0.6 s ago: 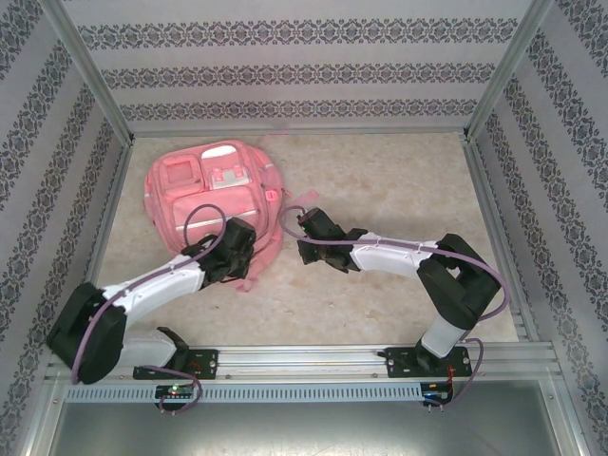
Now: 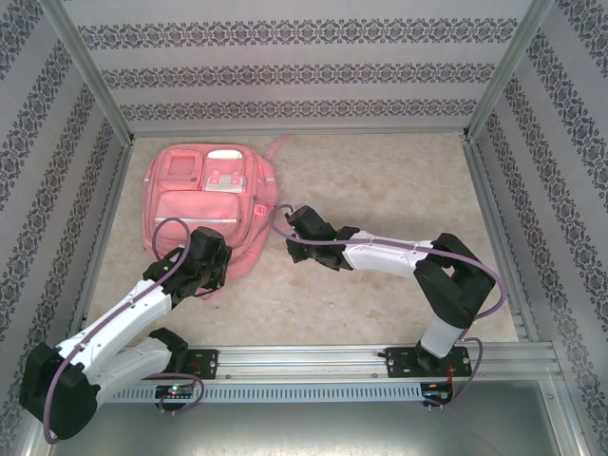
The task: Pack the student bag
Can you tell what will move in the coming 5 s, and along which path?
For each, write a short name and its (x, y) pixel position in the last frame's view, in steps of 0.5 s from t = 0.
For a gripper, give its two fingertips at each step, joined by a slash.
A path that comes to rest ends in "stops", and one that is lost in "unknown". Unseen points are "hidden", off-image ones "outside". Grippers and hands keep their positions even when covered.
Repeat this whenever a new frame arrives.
pink backpack: (209, 213) (209, 213) (209, 213) (209, 213) (219, 212) (229, 211) (240, 210) (260, 208) (272, 206) stops
robot's left gripper: (224, 269)/(228, 254) (225, 264)/(227, 256) (225, 259)/(225, 259) (225, 258)/(225, 258) (219, 257)/(219, 256) (220, 256)/(220, 256) (267, 242)/(268, 242) (286, 232)/(308, 216) (188, 195)/(222, 179) (157, 227)/(190, 221) (171, 220)/(204, 217)
robot's right gripper: (292, 243)/(296, 242) (274, 254)/(284, 249) (248, 258)/(257, 252) (250, 256)/(251, 256) (271, 241)/(272, 241) (287, 220)/(288, 219) (321, 206)/(322, 206) (348, 196)/(360, 196) (381, 175)/(417, 180) (403, 210)/(438, 214) (399, 211)/(432, 214)

